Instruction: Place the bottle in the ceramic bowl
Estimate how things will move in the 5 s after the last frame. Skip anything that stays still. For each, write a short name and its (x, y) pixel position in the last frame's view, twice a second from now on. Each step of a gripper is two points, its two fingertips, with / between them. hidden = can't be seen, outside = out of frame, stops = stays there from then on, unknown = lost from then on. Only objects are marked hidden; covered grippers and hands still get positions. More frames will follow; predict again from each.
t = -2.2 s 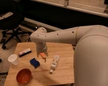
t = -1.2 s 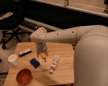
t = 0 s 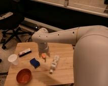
clear plastic bottle with white cap: (55, 64) (55, 64) (54, 64) (54, 64) (50, 63) (41, 61) (31, 60) (23, 63) (23, 65) (23, 65) (22, 64)
robot's right gripper: (39, 56)/(50, 55) (47, 57)/(57, 58) (51, 58)/(60, 60) (51, 60)/(60, 62) (51, 61)/(54, 62) (44, 58)/(45, 58) (32, 55)/(33, 55) (23, 61)/(24, 61) stops

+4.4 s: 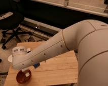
clear plastic bottle with white cap: (23, 65) (22, 64) (22, 63) (19, 66) (17, 69) (17, 68) (17, 69) (18, 70) (20, 70) (21, 70) (21, 70)
robot's right gripper: (23, 62)/(24, 61) (23, 62)/(24, 61) (23, 61)/(23, 61) (20, 61)/(21, 60) (16, 68)/(17, 67) (17, 66)/(17, 66) (15, 67)/(16, 66) (17, 68)/(18, 67) (17, 71)/(24, 65) (17, 71)/(25, 64) (17, 71)/(25, 64)

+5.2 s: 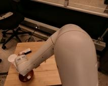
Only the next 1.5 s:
clear plastic bottle with white cap: (21, 70) (21, 70) (21, 70) (22, 68)

